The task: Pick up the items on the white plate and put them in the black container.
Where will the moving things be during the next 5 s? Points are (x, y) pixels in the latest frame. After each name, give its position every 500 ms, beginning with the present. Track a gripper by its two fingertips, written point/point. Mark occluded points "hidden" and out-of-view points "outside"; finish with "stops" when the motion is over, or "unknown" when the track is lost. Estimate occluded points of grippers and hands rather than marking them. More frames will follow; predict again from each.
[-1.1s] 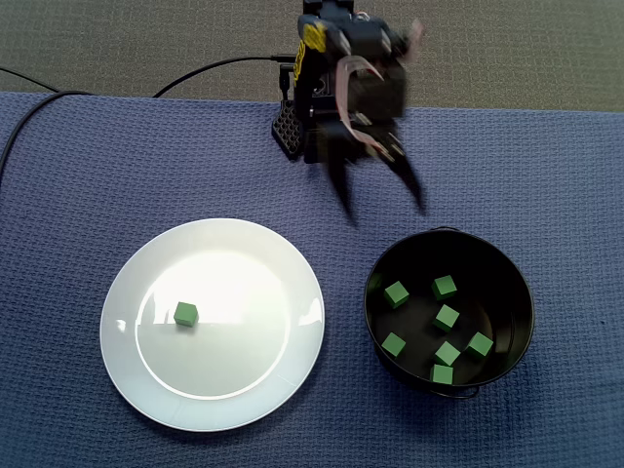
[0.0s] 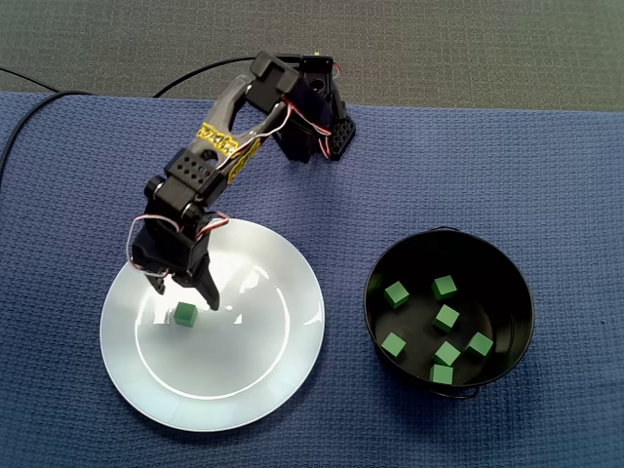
small green cube: (185, 314) (181, 313) (157, 290) (190, 192) (427, 243) (469, 293) (468, 318) stops
gripper: (158, 299)/(191, 318) (154, 311)/(176, 325) (154, 311)/(156, 313) (175, 183)/(177, 184) (456, 248)/(460, 248) (445, 293)/(461, 297) (351, 224)/(395, 224) (303, 258)/(335, 260) (310, 232)/(339, 235) (309, 208)/(337, 210) (309, 208)/(336, 210)

